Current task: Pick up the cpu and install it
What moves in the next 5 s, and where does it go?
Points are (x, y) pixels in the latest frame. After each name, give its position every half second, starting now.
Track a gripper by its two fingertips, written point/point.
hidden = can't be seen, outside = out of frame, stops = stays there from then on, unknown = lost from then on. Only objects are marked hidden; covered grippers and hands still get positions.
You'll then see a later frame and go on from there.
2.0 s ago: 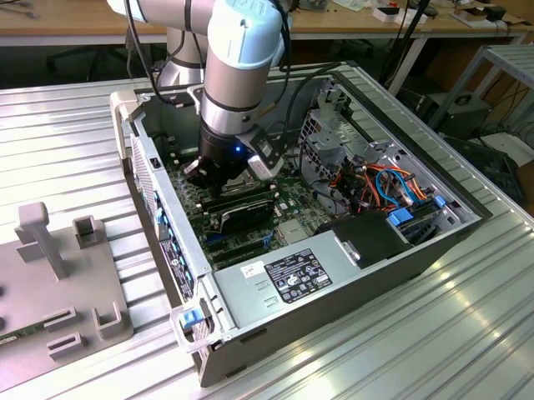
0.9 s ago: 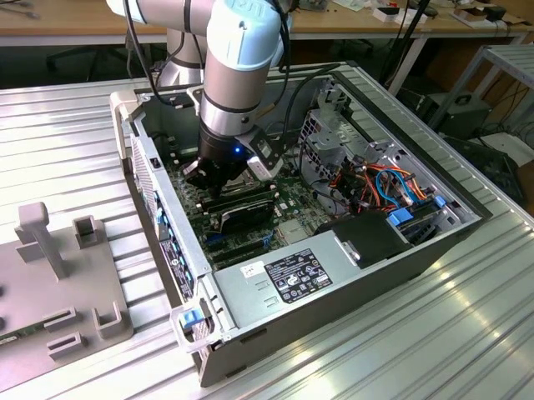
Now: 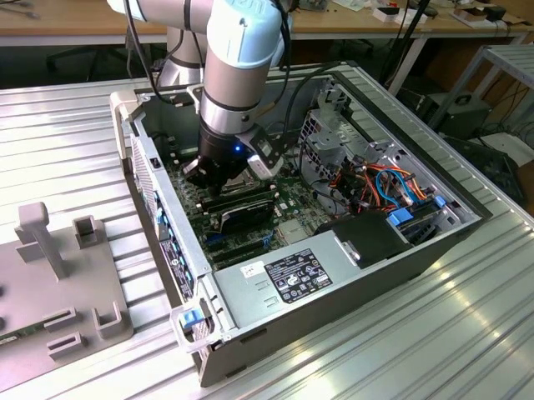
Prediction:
gripper: (215, 192)/(215, 192) (215, 190)/(215, 190) (216, 188)/(215, 188) (216, 187)/(216, 188) (221, 186)/(221, 186) (229, 184)/(229, 184) (236, 182)/(236, 183) (238, 181)/(238, 182) (236, 178)/(236, 178) (234, 173)/(234, 173) (233, 170)/(233, 170)

